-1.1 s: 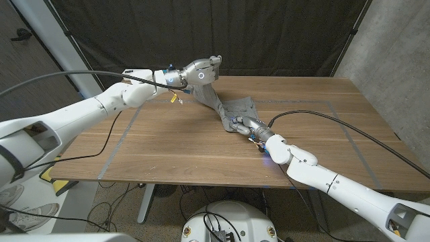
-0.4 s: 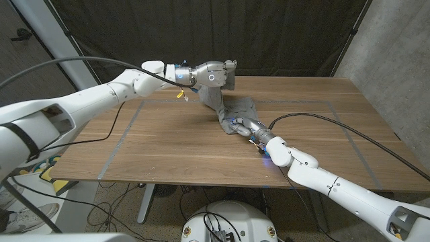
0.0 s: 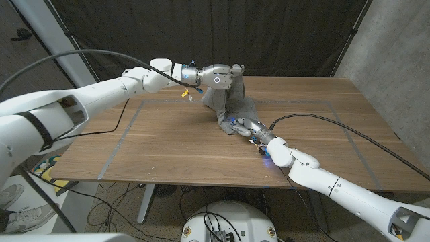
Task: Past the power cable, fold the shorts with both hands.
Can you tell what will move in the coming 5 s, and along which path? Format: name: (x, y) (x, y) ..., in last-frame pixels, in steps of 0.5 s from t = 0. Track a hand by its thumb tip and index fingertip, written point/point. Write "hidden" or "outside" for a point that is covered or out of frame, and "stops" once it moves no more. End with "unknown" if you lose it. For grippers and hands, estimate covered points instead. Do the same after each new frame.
grey shorts: (230, 106) (233, 108) (235, 112) (237, 115) (237, 117) stops
left robot hand: (236, 78)/(240, 75) (245, 83)/(249, 80) (251, 92)/(256, 89) (255, 100)/(260, 98) (256, 105)/(265, 101) (259, 98)/(271, 90) (256, 90)/(268, 78) (251, 87)/(259, 71) (247, 87)/(253, 70) (242, 85)/(247, 67) (234, 81)/(236, 62)
right robot hand: (232, 127)/(232, 122) (232, 127)/(232, 122) (232, 128)/(232, 122) (232, 128)/(233, 123) (232, 128)/(233, 123) (231, 129)/(233, 123) (230, 131)/(232, 124) (231, 131)/(232, 123) (232, 126)/(232, 120) (239, 123)/(241, 116) (249, 117)/(248, 108)

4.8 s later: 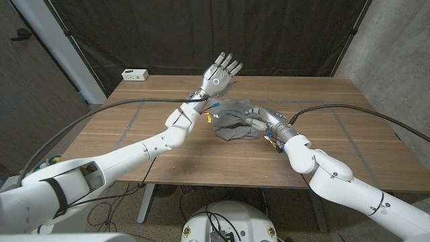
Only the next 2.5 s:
left robot hand: (237, 83)/(242, 64) (228, 77)/(228, 58) (218, 73)/(212, 54) (206, 71)/(195, 55) (194, 70)/(184, 61) (183, 70)/(177, 68)
right robot hand: (246, 120)/(246, 112) (253, 112)/(251, 103) (257, 104)/(257, 95) (261, 96)/(265, 88) (269, 91)/(272, 84) (277, 88)/(279, 83)

